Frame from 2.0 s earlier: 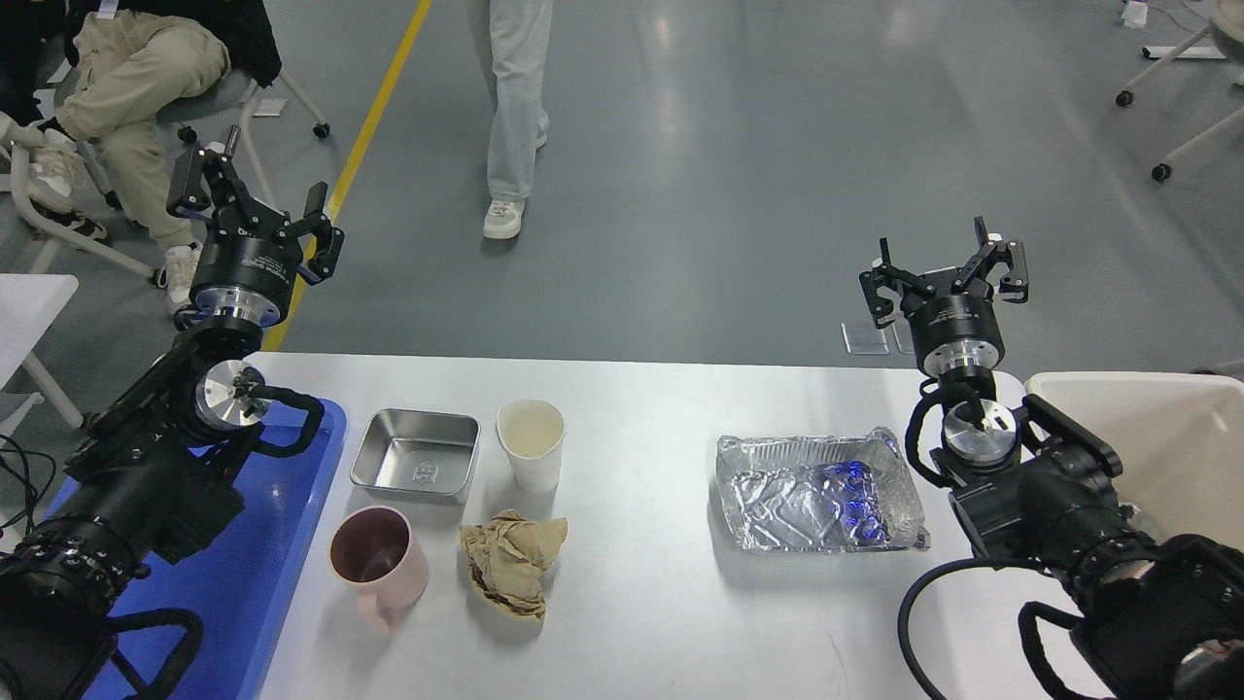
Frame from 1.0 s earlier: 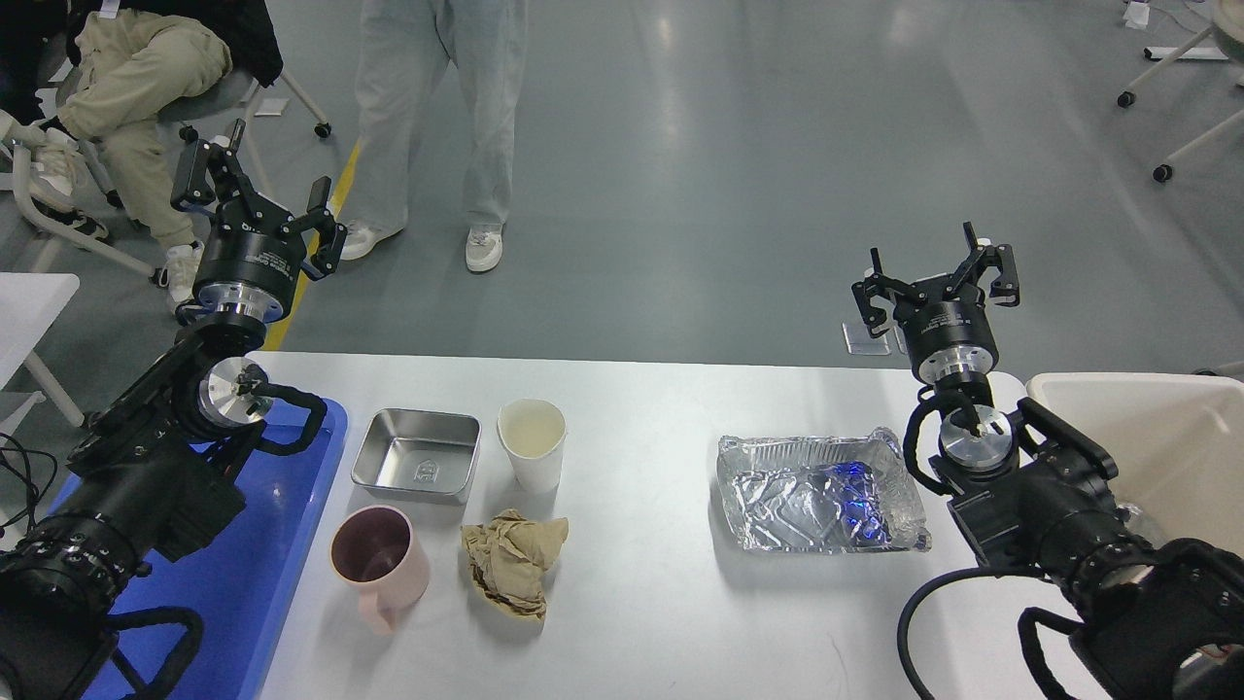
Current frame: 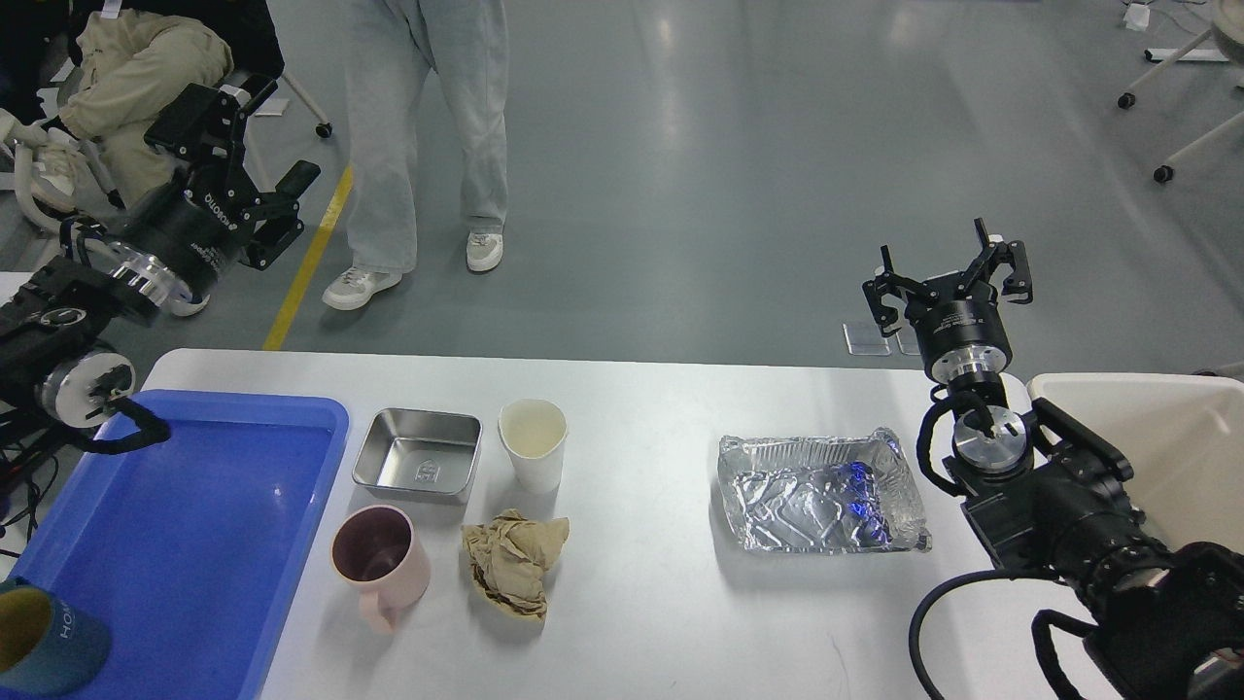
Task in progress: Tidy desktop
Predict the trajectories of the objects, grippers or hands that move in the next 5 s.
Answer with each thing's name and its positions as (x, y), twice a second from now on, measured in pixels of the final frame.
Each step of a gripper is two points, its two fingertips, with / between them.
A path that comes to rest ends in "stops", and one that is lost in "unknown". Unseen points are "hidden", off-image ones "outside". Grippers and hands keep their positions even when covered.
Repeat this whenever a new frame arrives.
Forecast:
pink mug: (381, 562) (381, 562) (381, 562) (381, 562) (381, 562) (381, 562) (381, 562) (381, 562) (377, 564) (377, 564) (305, 522)
robot's left gripper: (274, 80)/(313, 158) (267, 227)/(239, 272) (205, 378)/(135, 393) (159, 434)/(79, 441) (204, 464)/(132, 462) (334, 492)/(273, 485) (367, 516)/(315, 506) (378, 532)/(337, 523) (345, 544)/(345, 544) (346, 539)/(346, 539) (270, 496)/(270, 496)
robot's right gripper: (970, 217)/(886, 242) (964, 222)/(881, 250) (952, 233)/(871, 263) (946, 239)/(867, 271) (943, 240)/(865, 272) (933, 248)/(856, 280) (930, 256)/(853, 287) stops

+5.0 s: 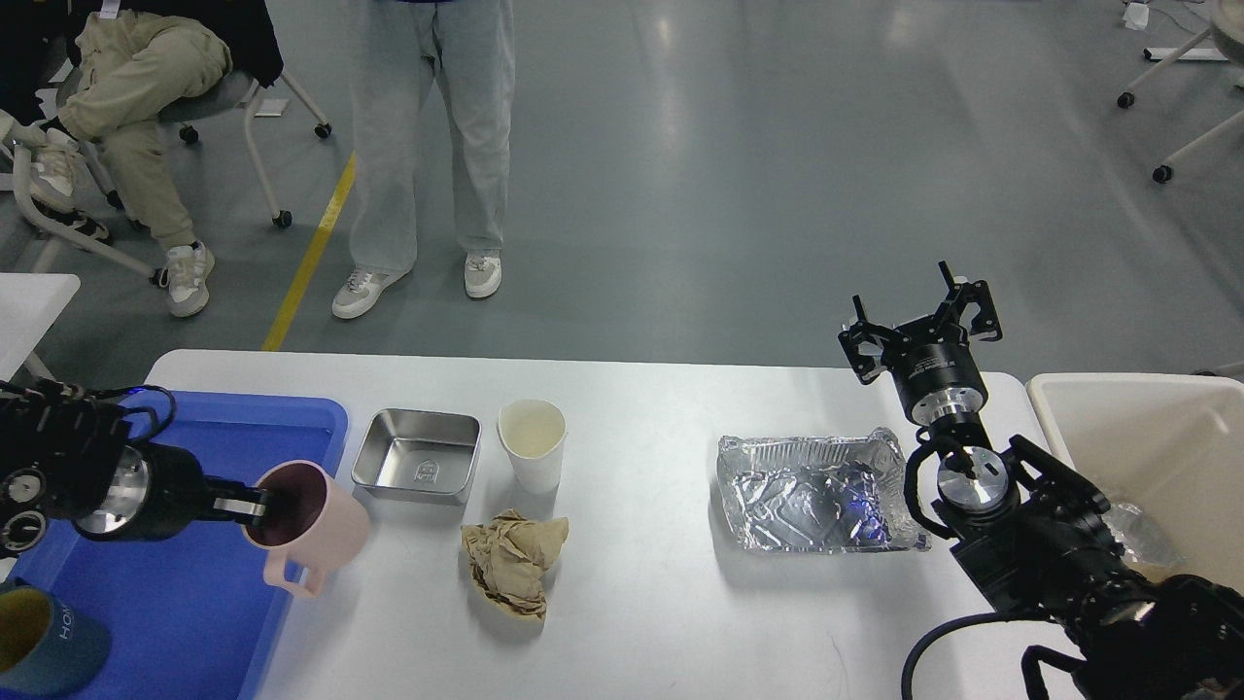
pink mug: (309, 523) (195, 500) (133, 561) (158, 603) (177, 628) (183, 640) stops
robot's left gripper: (275, 497)/(275, 497) (147, 476)/(147, 476) (84, 535)/(84, 535) (115, 583)/(115, 583) (138, 613)/(137, 613) (149, 624)/(135, 625) (166, 615)/(106, 617) (155, 595)/(78, 599) (146, 480)/(67, 486) (120, 334)/(36, 352) (106, 278)/(33, 309)

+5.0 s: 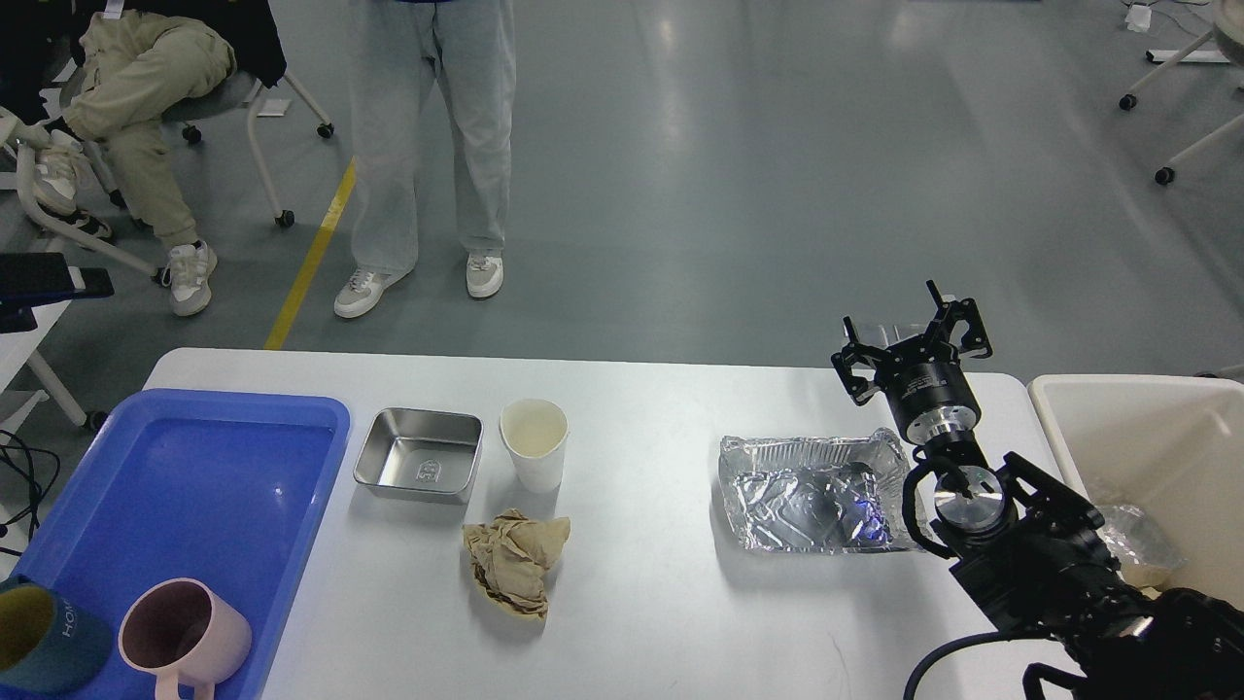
small steel tray: (416, 455) (416, 455) (416, 455) (416, 455) (416, 455) (417, 455) (418, 455) (419, 455) (420, 455) (415, 443) (381, 411)
robot's left gripper: (106, 278)/(33, 309) (273, 333)/(208, 348) (368, 402)/(309, 403) (382, 415)/(328, 416) (396, 429)/(344, 427) (382, 438)/(349, 437) (380, 447)/(356, 447) (376, 454)/(364, 454) (368, 455)/(368, 455) (370, 449)/(370, 449) (329, 416)/(329, 416)

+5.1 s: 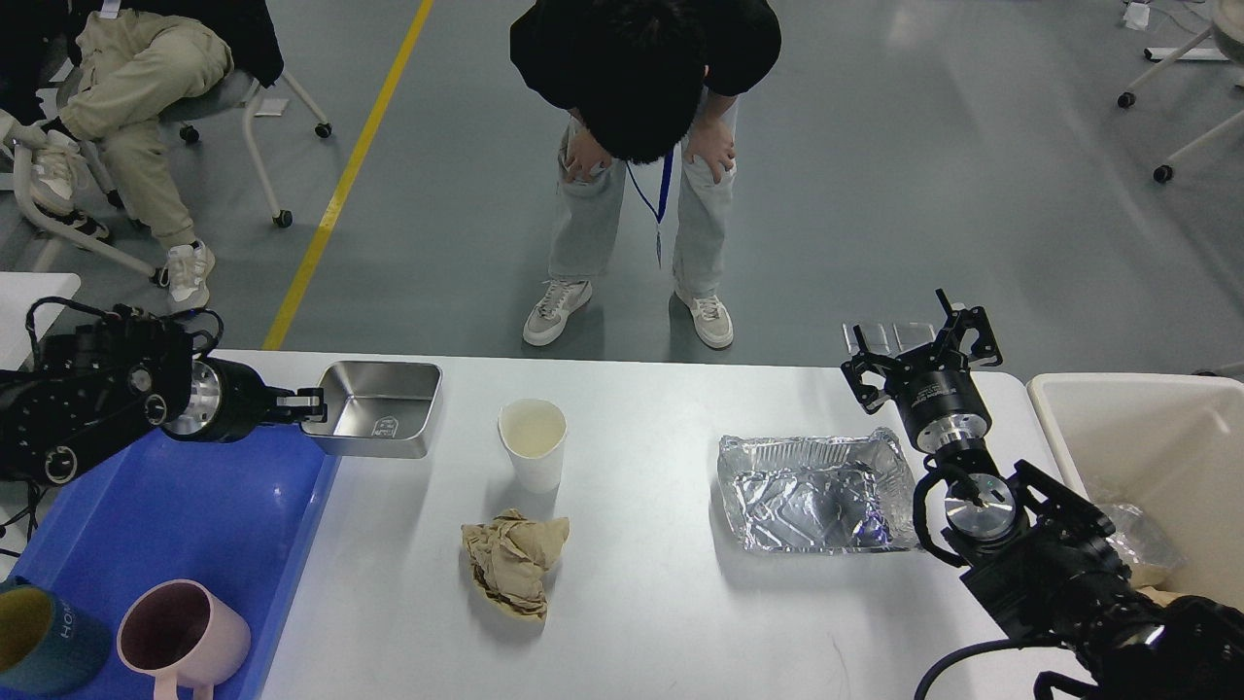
small steel tray: (375, 406) (275, 352) (219, 404) (179, 459) (191, 473) (207, 485) (212, 489) stops
robot's left gripper: (318, 407)/(318, 407) (228, 354)/(228, 354) (140, 417)/(140, 417) (118, 474)/(118, 474) (131, 487)/(131, 487) (151, 506)/(147, 507) (171, 494)/(125, 506) (176, 437)/(118, 456) (216, 124)/(178, 164) (166, 46)/(193, 127) (190, 113)/(263, 173)
robot's right gripper: (932, 287)/(858, 321) (928, 283)/(854, 317) (929, 284)/(855, 318) (932, 290)/(859, 324) (933, 289)/(860, 322) (938, 289)/(864, 322) (938, 289)/(864, 322) (934, 284)/(860, 318) (937, 274)/(862, 309) (961, 229)/(883, 266) (1013, 220)/(930, 255)

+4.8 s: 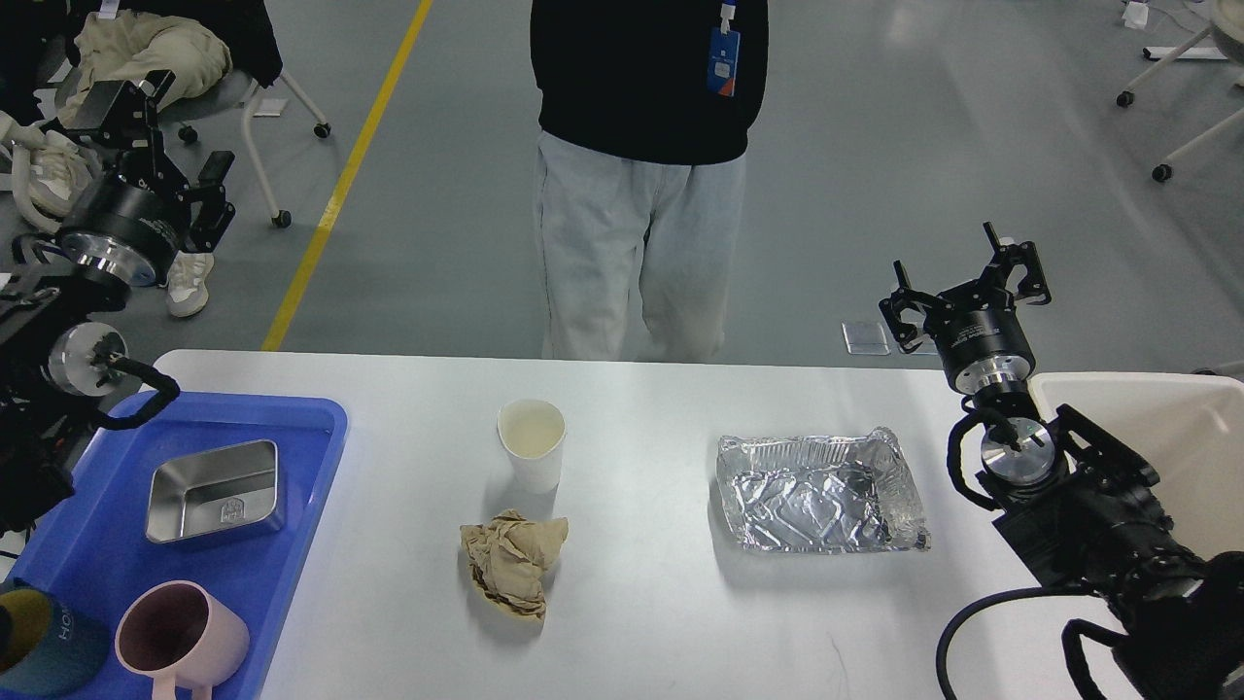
robot's left gripper: (169, 77)/(225, 150) (203, 146)/(286, 197) (221, 217)/(311, 243) (256, 224)/(344, 249) stops
robot's right gripper: (980, 220)/(899, 256) (1025, 228)/(946, 270) (978, 227)/(927, 289) (941, 265)/(942, 327) (1020, 358)/(1071, 385) (960, 383)/(1015, 393) (884, 465)/(940, 451) (866, 475)/(922, 459) (874, 491)/(926, 478) (870, 493)/(889, 488) (875, 499)/(875, 499)

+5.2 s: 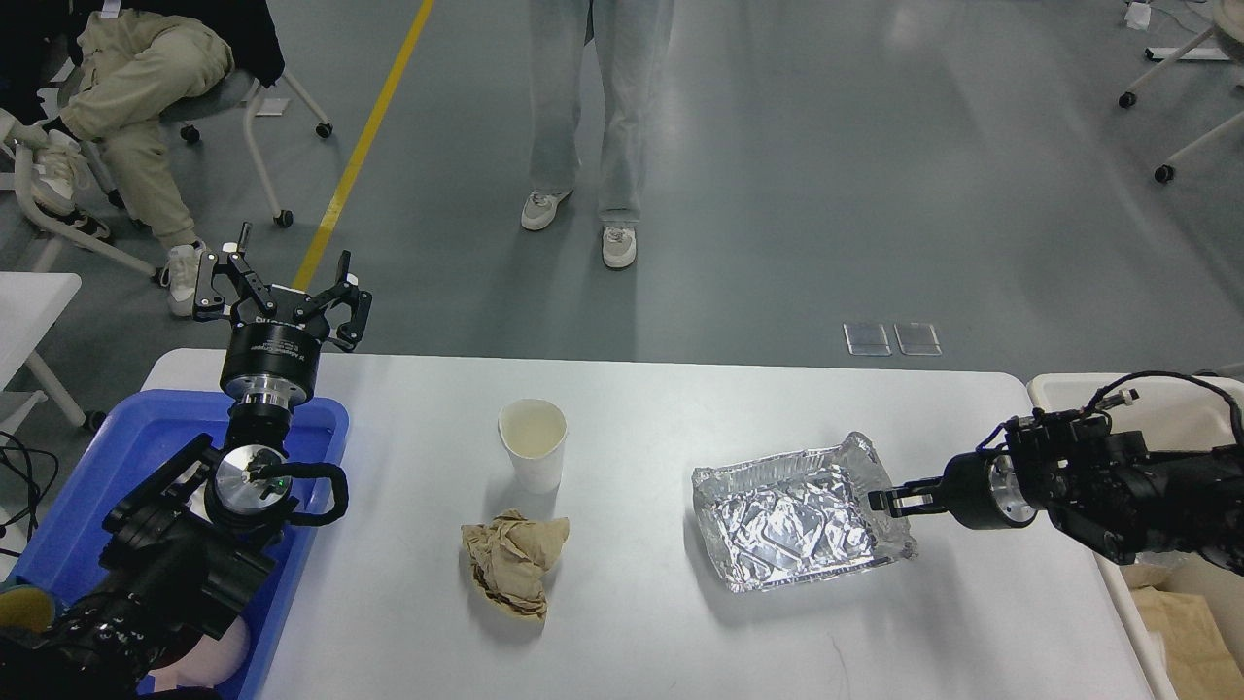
aluminium foil tray: (799, 513) (789, 452) (783, 403) (752, 417) (695, 438) (693, 437) (698, 449) (703, 451) (697, 450) stops
robot's left gripper: (258, 225)/(345, 251) (253, 226)/(340, 252) (247, 227)/(334, 254) (235, 251)/(320, 280) (246, 255)/(330, 285) (282, 263)/(355, 304) (309, 238)/(379, 284) (304, 182)/(372, 226) (411, 243)/(410, 309) (229, 218)/(201, 271) (242, 282)/(196, 322)
robot's right gripper: (867, 500)/(867, 500) (856, 448)/(856, 448) (845, 408)/(845, 408) (823, 410)/(823, 410) (754, 442)/(754, 442) (756, 439)/(756, 439) (763, 447)/(763, 447) (768, 451)/(768, 451) (767, 451)/(767, 451) (757, 446)/(757, 446) (759, 444)/(759, 444)

